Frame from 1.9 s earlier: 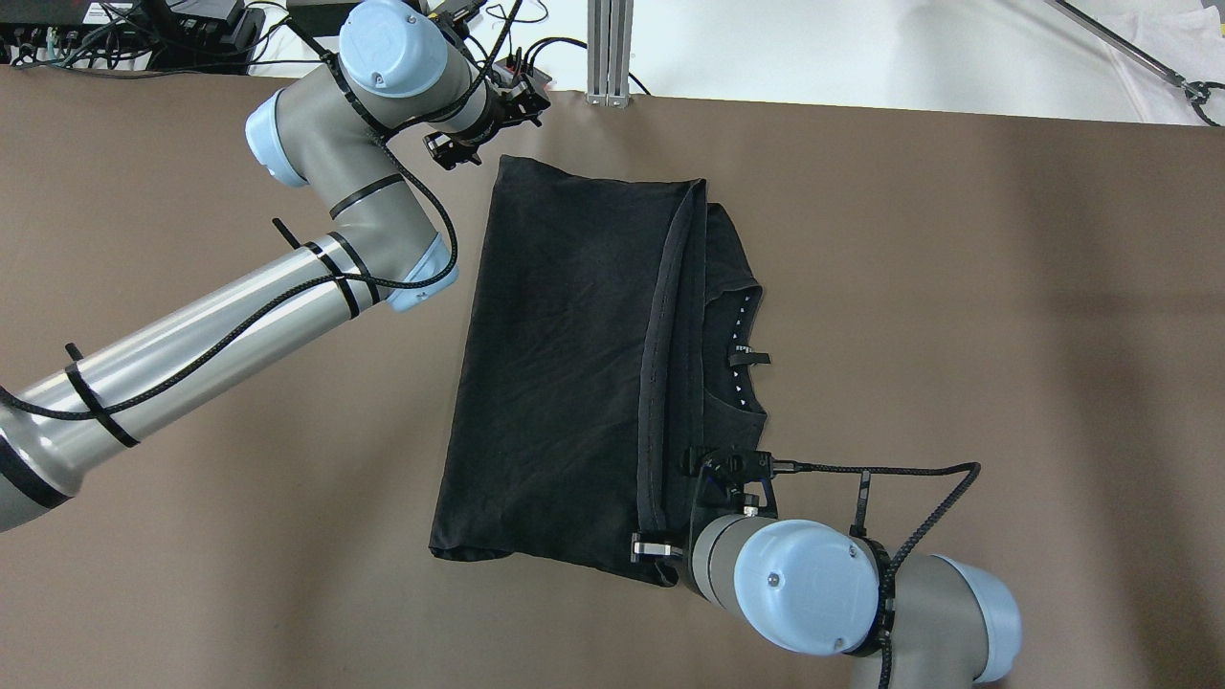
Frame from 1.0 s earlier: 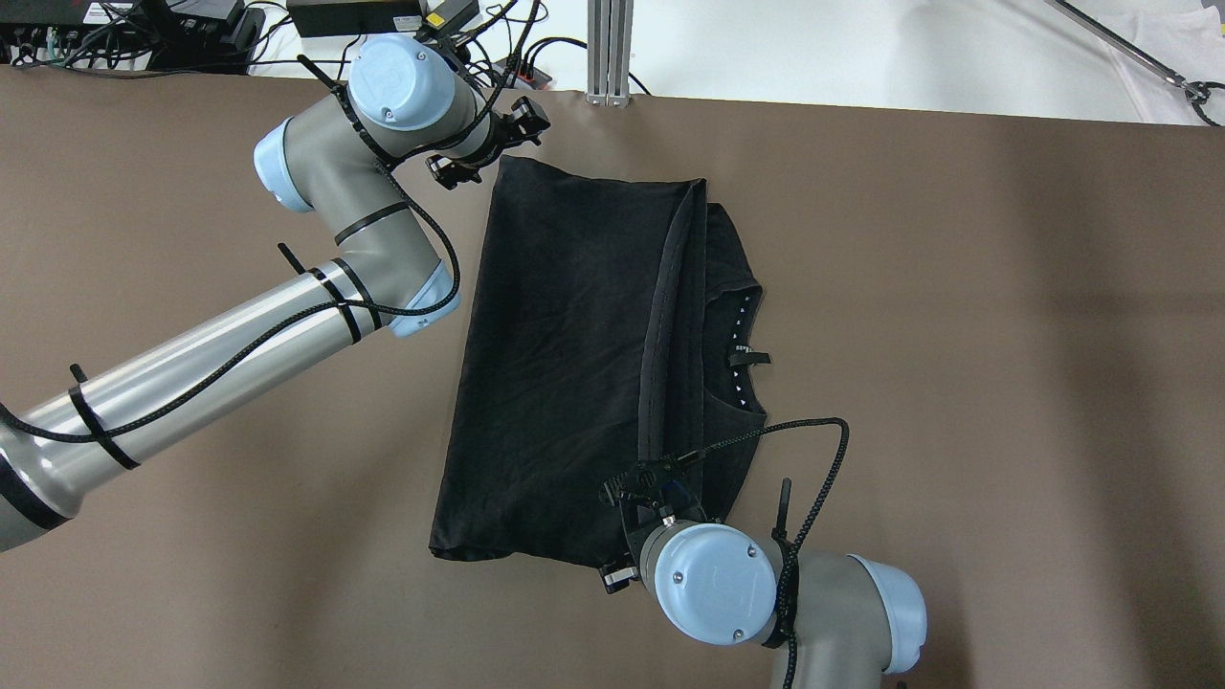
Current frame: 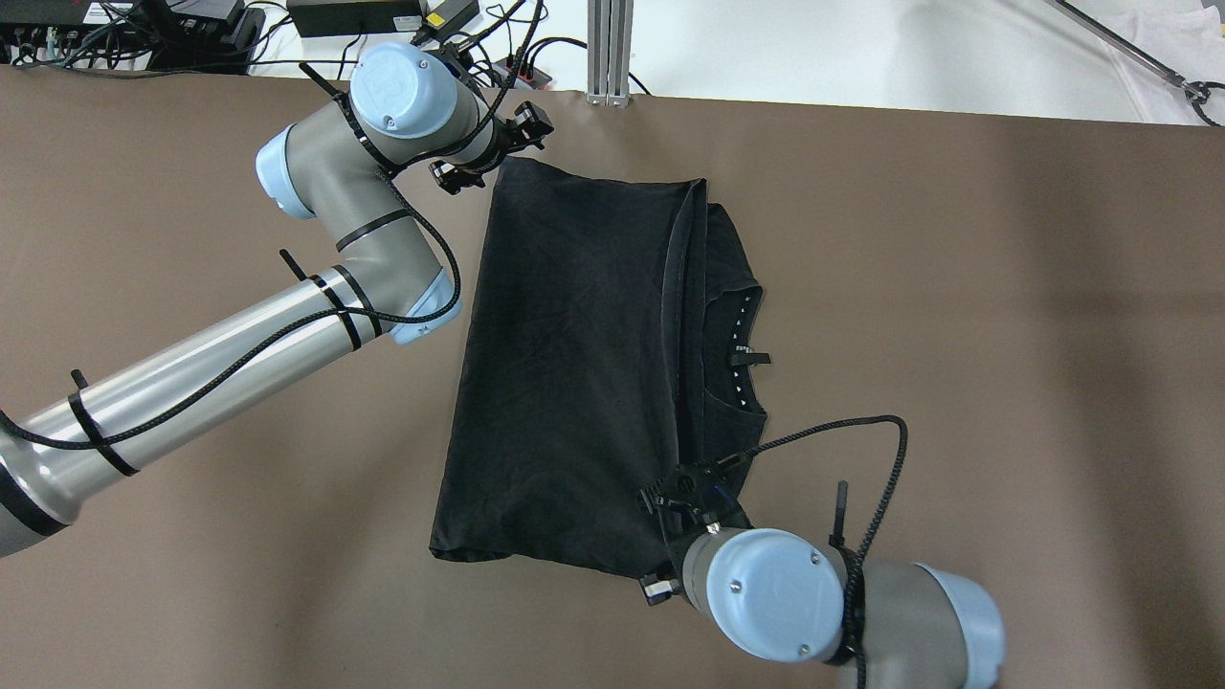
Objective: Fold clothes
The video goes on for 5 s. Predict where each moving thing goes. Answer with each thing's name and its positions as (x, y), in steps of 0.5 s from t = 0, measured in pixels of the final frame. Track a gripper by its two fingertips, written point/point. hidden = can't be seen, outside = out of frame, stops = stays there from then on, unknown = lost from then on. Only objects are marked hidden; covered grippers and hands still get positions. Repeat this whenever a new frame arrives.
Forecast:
black T-shirt: (595, 371) (610, 402) (626, 432) (632, 444) stops
robot's right gripper: (680, 539)/(681, 539) (740, 622)/(740, 622) (758, 631)/(782, 624) (725, 560)/(797, 542) (710, 492)/(777, 475) (715, 481)/(780, 464) (761, 467)/(825, 448) (731, 420)/(796, 405) (717, 368)/(780, 356) (754, 341)/(814, 331) (750, 336)/(813, 344)

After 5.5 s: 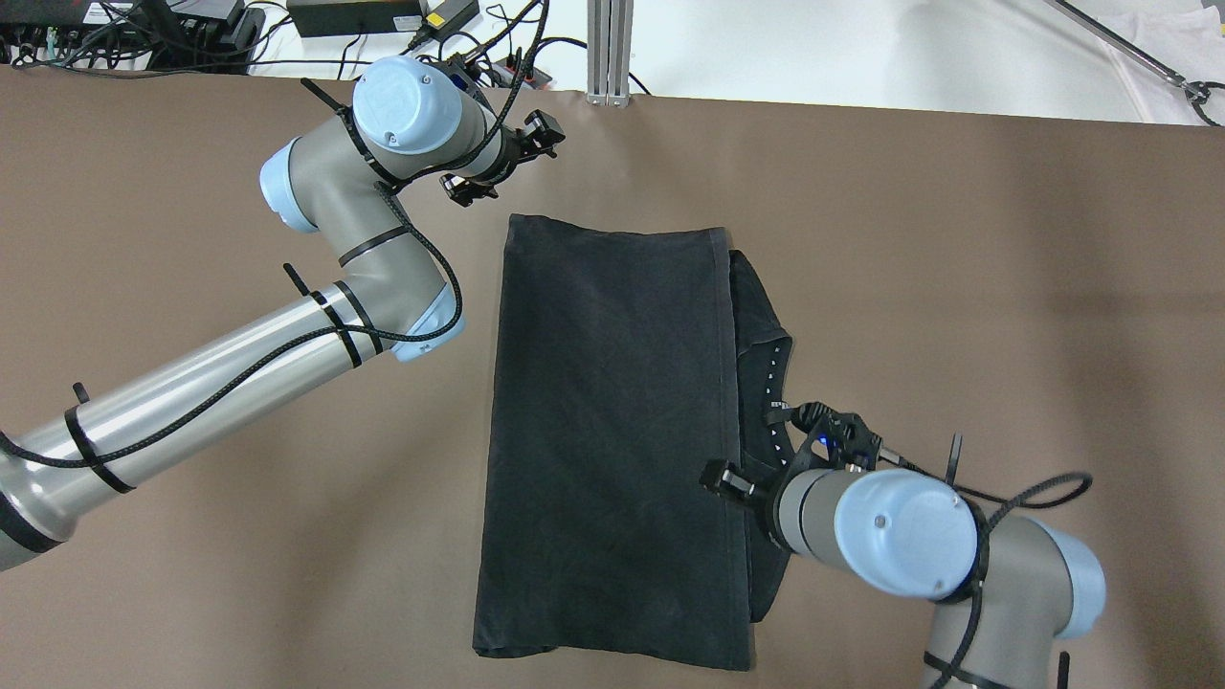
robot's left gripper: (490, 181)/(543, 144) (495, 181)/(548, 142) (502, 189)/(556, 150) (504, 194)/(558, 155) (504, 194)/(557, 155) (487, 241)/(540, 200) (474, 314)/(526, 272) (474, 316)/(526, 274) (474, 314)/(526, 272) (472, 315)/(524, 273) (455, 383)/(506, 340)
robot's right gripper: (719, 456)/(780, 487) (723, 570)/(761, 595) (735, 601)/(766, 620) (742, 607)/(762, 619) (743, 612)/(746, 614) (736, 609)/(738, 610) (738, 603)/(757, 614) (740, 597)/(776, 619) (747, 598)/(778, 617) (751, 598)/(758, 602) (740, 599)/(743, 602)

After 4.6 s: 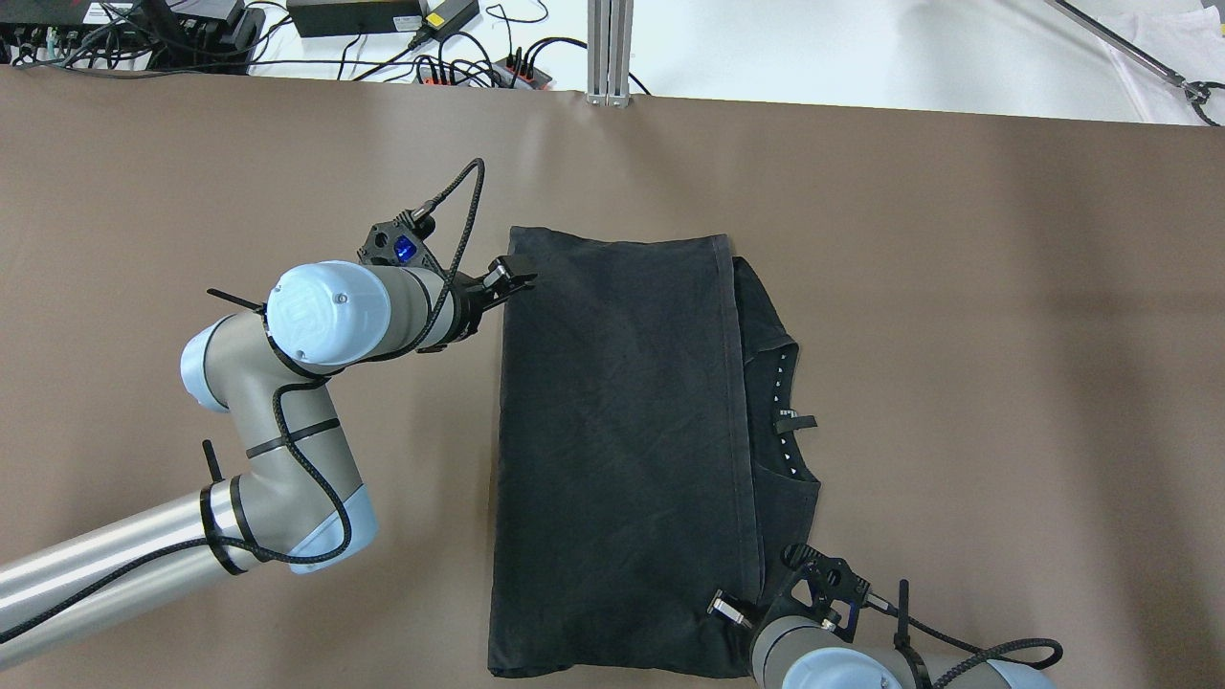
robot's left gripper: (472, 315)/(524, 273) (450, 401)/(501, 358) (449, 571)/(504, 525) (457, 619)/(507, 576) (466, 619)/(515, 576) (467, 618)/(517, 575) (470, 618)/(519, 574) (477, 618)/(526, 575) (478, 617)/(528, 574) (479, 617)/(528, 574) (483, 632)/(526, 592)
robot's right gripper: (750, 597)/(757, 601) (740, 601)/(742, 601) (743, 602)/(743, 602) (744, 605)/(744, 605) (735, 594)/(768, 614) (735, 595)/(777, 620) (740, 600)/(773, 620) (746, 600)/(781, 621) (755, 611)/(769, 619) (750, 611)/(759, 616) (748, 610)/(757, 616)

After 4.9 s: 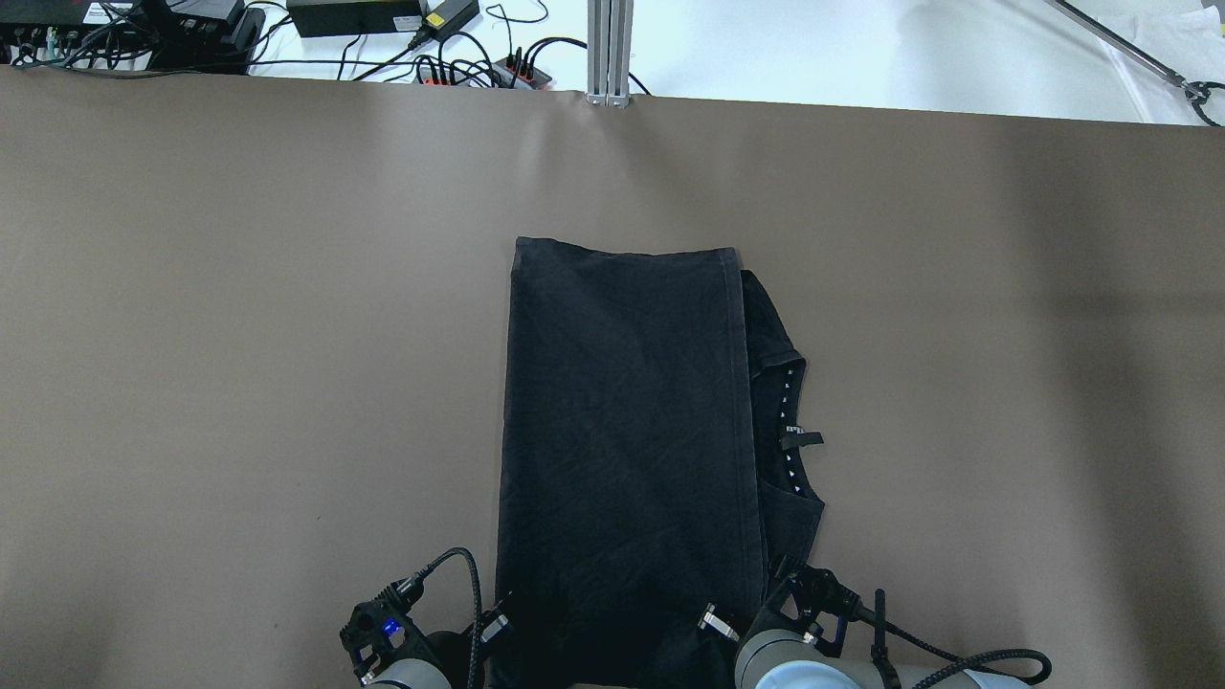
black T-shirt: (647, 469) (647, 469) (647, 469) (646, 466) (643, 436) (642, 386) (645, 354) (641, 333) (641, 329) (636, 322) (628, 310)
robot's left gripper: (480, 626)/(525, 585) (494, 645)/(528, 613) (492, 647)/(520, 621) (512, 639)/(513, 638) (503, 559)/(504, 558) (513, 409)/(514, 408) (523, 282)/(523, 281) (508, 210)/(514, 202) (475, 199)/(511, 160) (507, 198)/(556, 152) (591, 261)/(640, 219)
robot's right gripper: (748, 610)/(757, 616) (748, 608)/(757, 614) (748, 607)/(757, 613) (745, 604)/(755, 610) (747, 538)/(756, 544) (748, 402)/(757, 409) (725, 294)/(733, 300) (704, 220)/(724, 232) (711, 169)/(768, 195) (718, 168)/(775, 193) (725, 173)/(782, 197)

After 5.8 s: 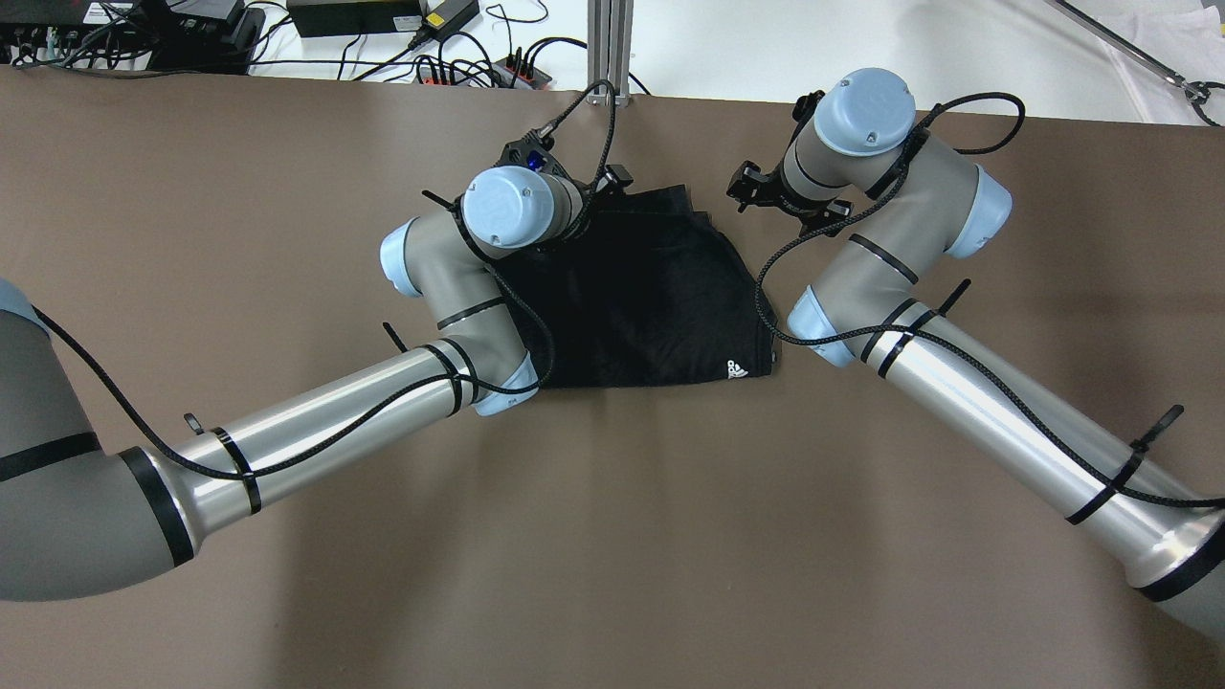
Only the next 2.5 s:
robot's left gripper: (571, 223)/(615, 183) (529, 182)/(575, 144) (429, 132)/(480, 103) (277, 76)/(341, 73) (31, 49)/(107, 76) outside
robot's right gripper: (745, 190)/(801, 213) (751, 191)/(807, 214) (769, 175)/(826, 198) (901, 155)/(964, 159) (1092, 174)/(1163, 157) outside

